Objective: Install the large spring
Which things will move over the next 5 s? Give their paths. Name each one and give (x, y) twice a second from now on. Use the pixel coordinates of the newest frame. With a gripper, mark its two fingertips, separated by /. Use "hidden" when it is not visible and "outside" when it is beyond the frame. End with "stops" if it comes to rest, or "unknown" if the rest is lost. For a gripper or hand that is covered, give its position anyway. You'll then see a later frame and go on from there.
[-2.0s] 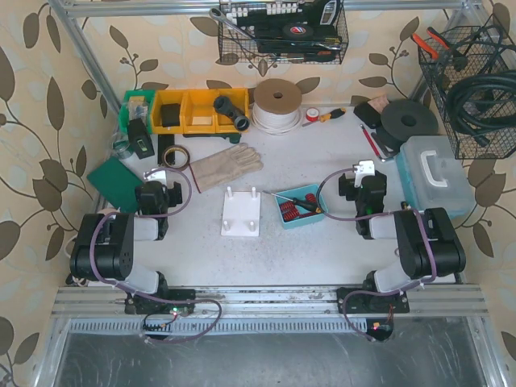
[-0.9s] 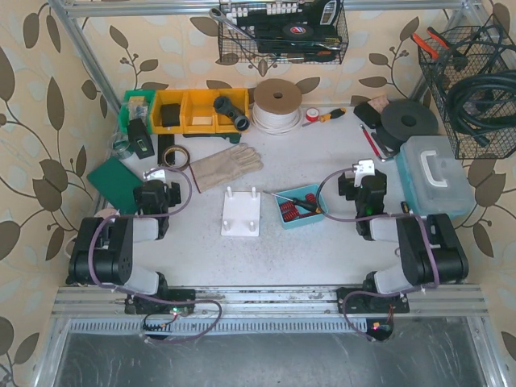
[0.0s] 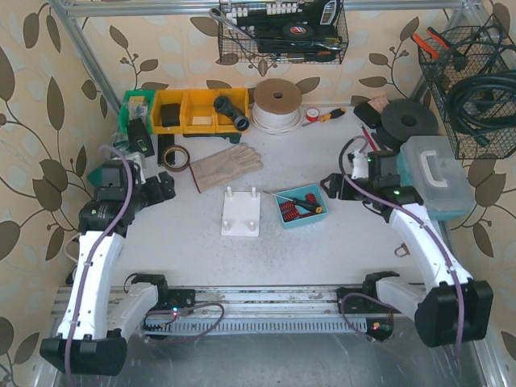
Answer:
black and orange screwdriver: (295, 202) (295, 202) (295, 202) (294, 201) (295, 199) (295, 197) (295, 187) (292, 146) (293, 151) (293, 151) (285, 154)
robot's left gripper: (143, 191)/(173, 181) (168, 201)/(194, 194) (185, 204)/(210, 201) (187, 205)/(211, 201) (187, 205)/(211, 201) (185, 204)/(210, 201) (180, 202)/(206, 199) stops
robot's right gripper: (321, 183)/(343, 185) (282, 214)/(302, 201) (283, 213)/(300, 200) (288, 208)/(301, 197) (290, 205)/(299, 197) (293, 199)/(297, 196) (293, 183)/(297, 179) (286, 146)/(292, 143) (289, 151)/(293, 149) (288, 151)/(293, 149) (279, 155)/(288, 152)

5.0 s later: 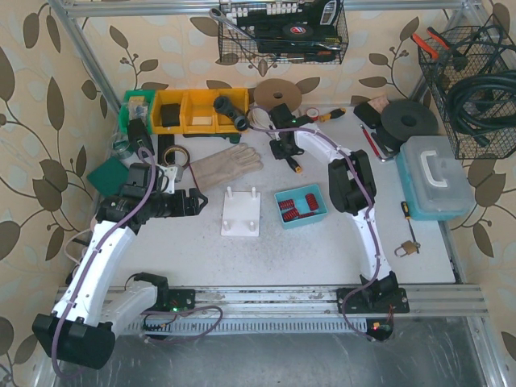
teal plastic bin: (300, 206) (300, 206) (300, 206) (300, 206) (300, 209) (299, 218) stops
large red spring: (286, 206) (286, 206) (286, 206) (286, 206) (286, 211) (286, 227) stops
red spring: (290, 214) (290, 214) (290, 214) (290, 214) (292, 218) (296, 230) stops
red spring: (311, 202) (311, 202) (311, 202) (311, 202) (307, 204) (294, 212) (293, 221) (292, 222) (291, 223) hidden hidden
robot's right gripper: (281, 155)/(287, 153) (282, 163)/(299, 159) (314, 189)/(333, 195) (313, 207)/(326, 218) (305, 213)/(317, 220) (316, 214)/(317, 215) (312, 211)/(313, 211) (303, 200)/(317, 198) (287, 214)/(301, 209) (285, 226)/(299, 215) (286, 226)/(299, 214)

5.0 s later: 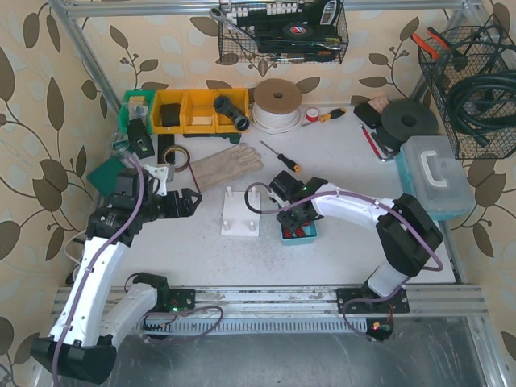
large red spring: (287, 231) (287, 231) (285, 231) (284, 231) (281, 226) stops
robot's right gripper: (286, 226)/(299, 214) (283, 224)/(296, 211) (284, 231)/(297, 219) (284, 231)/(296, 218) (283, 220)/(295, 209) (282, 218)/(293, 208) (284, 218)/(299, 210) (289, 216)/(305, 214) (291, 222)/(307, 221) (294, 220)/(306, 220) (297, 218)/(304, 218)

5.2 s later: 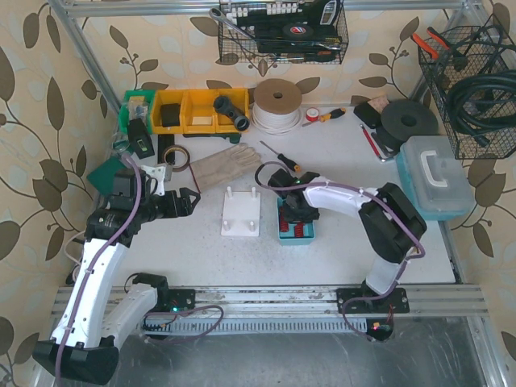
large red spring: hidden hidden (260, 202) (257, 202) (254, 206) (252, 209) (252, 209) (252, 209) (251, 208) (242, 201) (227, 190)
robot's left gripper: (173, 199)/(199, 196) (188, 197)/(208, 192) (233, 197)/(248, 190) (244, 196)/(264, 191) (239, 200)/(258, 199) (241, 208)/(259, 208) (244, 209)/(259, 209) (247, 210)/(256, 211) (247, 207)/(256, 208) (235, 195)/(244, 196) (218, 183)/(228, 185)
robot's right gripper: (297, 219)/(304, 218) (285, 209)/(292, 208) (258, 208)/(263, 203) (254, 208)/(258, 202) (250, 213)/(254, 207) (249, 216)/(253, 209) (248, 216)/(252, 210) (249, 216)/(253, 209) (248, 214)/(254, 205) (248, 211)/(272, 191) (277, 186)/(306, 182)

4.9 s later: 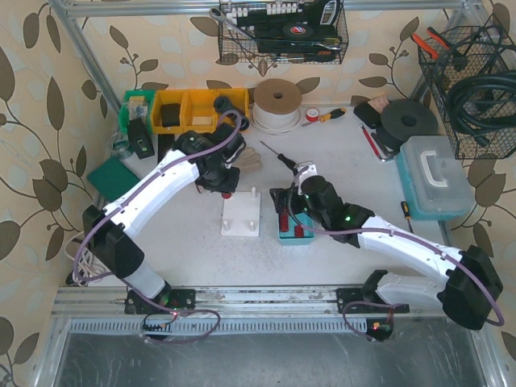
robot's left gripper: (220, 187)/(230, 189) (220, 175)/(230, 175) (224, 179)/(233, 179) (222, 187)/(231, 187) (225, 191)/(234, 191) (224, 192)/(237, 192) (219, 190)/(240, 189) (208, 216)/(229, 213) (210, 211)/(230, 208) stops
robot's right gripper: (272, 190)/(301, 184) (283, 183)/(311, 183) (284, 184)/(310, 185) (283, 183)/(309, 184) (283, 182)/(309, 184) (284, 183)/(309, 185) (284, 185)/(308, 186) (285, 205)/(303, 206) (288, 218)/(303, 221) (284, 218)/(297, 221) (285, 216)/(298, 218)

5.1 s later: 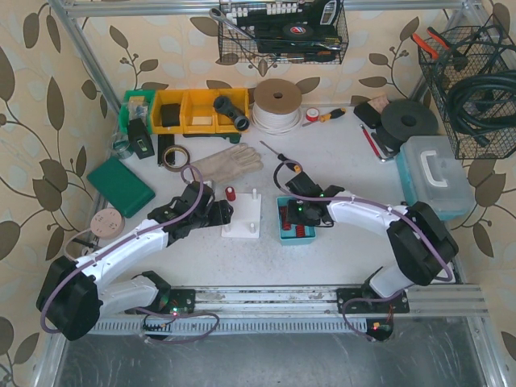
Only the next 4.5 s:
large red spring: (286, 223) (287, 223) hidden (290, 223) (290, 224) hidden hidden (282, 193) (286, 185) (293, 188)
robot's left gripper: (212, 213)/(232, 210) (212, 212)/(232, 209) (212, 212)/(232, 209) (213, 212)/(233, 209) (211, 216)/(231, 212) (210, 217)/(230, 213) (211, 213)/(231, 209) (232, 207)/(248, 203) (256, 201)/(270, 198) (277, 199)/(290, 197)
robot's right gripper: (287, 216)/(300, 218) (279, 218)/(294, 219) (282, 222)/(296, 223) (286, 221)/(292, 221) (287, 223)/(294, 223) (285, 224)/(292, 223) (287, 217)/(294, 217) (282, 197)/(289, 198) (284, 178)/(287, 182) (292, 176)/(293, 182)

